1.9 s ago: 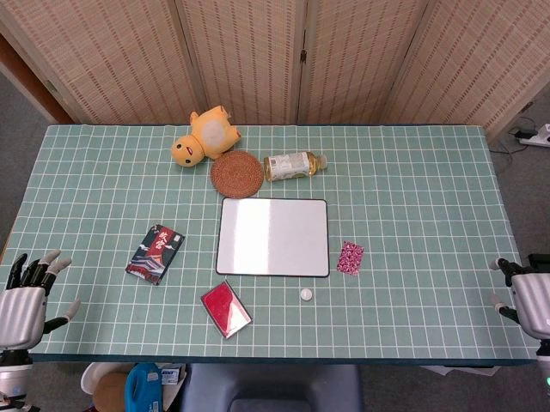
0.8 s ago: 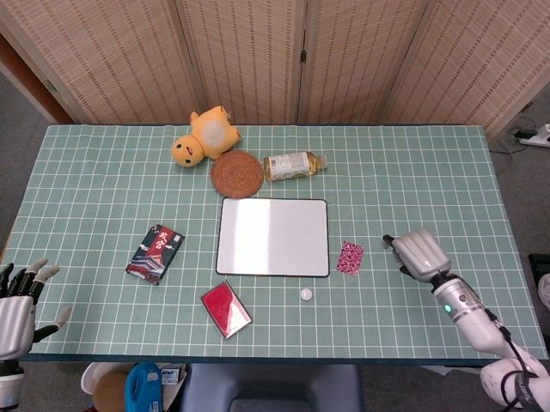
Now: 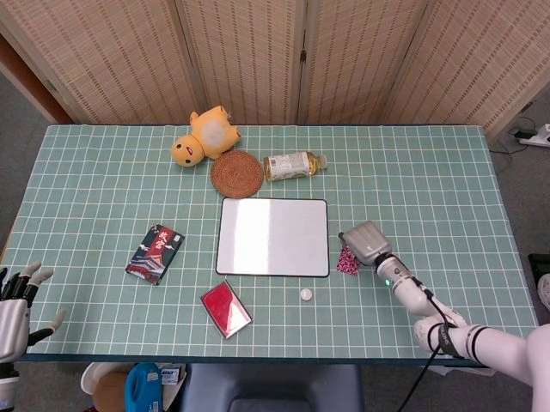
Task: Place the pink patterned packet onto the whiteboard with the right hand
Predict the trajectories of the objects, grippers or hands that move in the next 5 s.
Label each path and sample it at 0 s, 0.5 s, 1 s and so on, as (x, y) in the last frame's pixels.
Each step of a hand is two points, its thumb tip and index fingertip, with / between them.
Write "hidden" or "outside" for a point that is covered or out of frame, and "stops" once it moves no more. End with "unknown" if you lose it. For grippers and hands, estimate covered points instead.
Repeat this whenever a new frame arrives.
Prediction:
right robot hand: (352, 258)/(340, 241) (350, 258)/(338, 241) (352, 259)/(340, 241) (367, 262)/(354, 242) (373, 274)/(352, 247) (369, 278)/(348, 249) (368, 277)/(348, 250) (368, 276)/(349, 250) (368, 276)/(350, 251) (369, 274)/(351, 249) (360, 268)/(343, 242)

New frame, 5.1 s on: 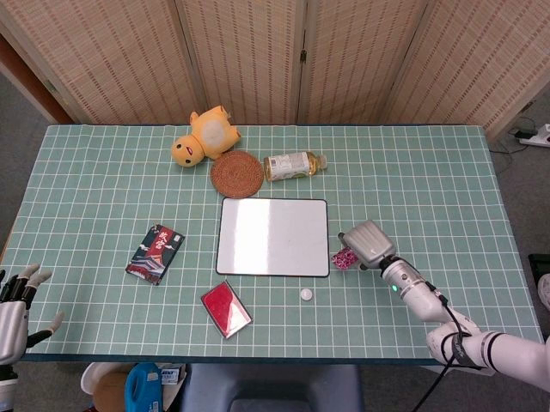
pink patterned packet: (349, 256) (308, 245) (290, 238) stops
small white round magnet: (306, 294) (306, 294) (306, 294) (306, 294) (306, 294) (306, 294) (306, 295) (306, 291) (299, 268) (293, 245) (288, 239)
left robot hand: (63, 312)/(52, 273) (61, 312)/(50, 273) (57, 313)/(45, 274) (57, 313)/(44, 274) (59, 312)/(47, 274) (58, 314)/(47, 275) (57, 315)/(45, 276) (57, 316)/(44, 276) (56, 315)/(43, 276) stops
right robot hand: (358, 267)/(341, 241) (317, 255)/(300, 230) (298, 249)/(281, 223) (300, 257)/(279, 229) (316, 295)/(291, 274) (316, 302)/(293, 284) (314, 301)/(295, 286) (312, 296)/(295, 283) (306, 274)/(290, 259) (298, 252)/(285, 236) (299, 243)/(286, 227)

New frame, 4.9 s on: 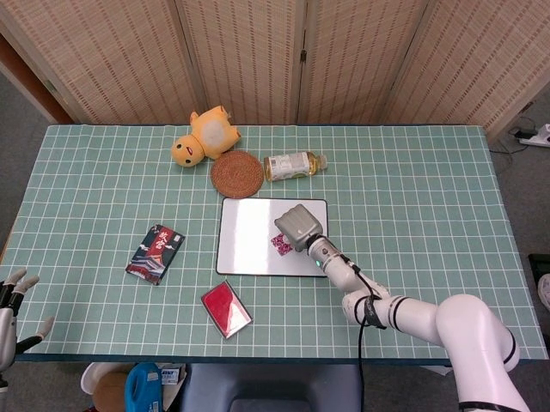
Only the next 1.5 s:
left robot hand: (52, 317)/(39, 278) (55, 313)/(41, 273) (61, 308)/(49, 267) (69, 303)/(58, 263)
right robot hand: (293, 245)/(280, 231) (323, 235)/(310, 213) (375, 235)/(365, 208) (425, 244)/(419, 215)

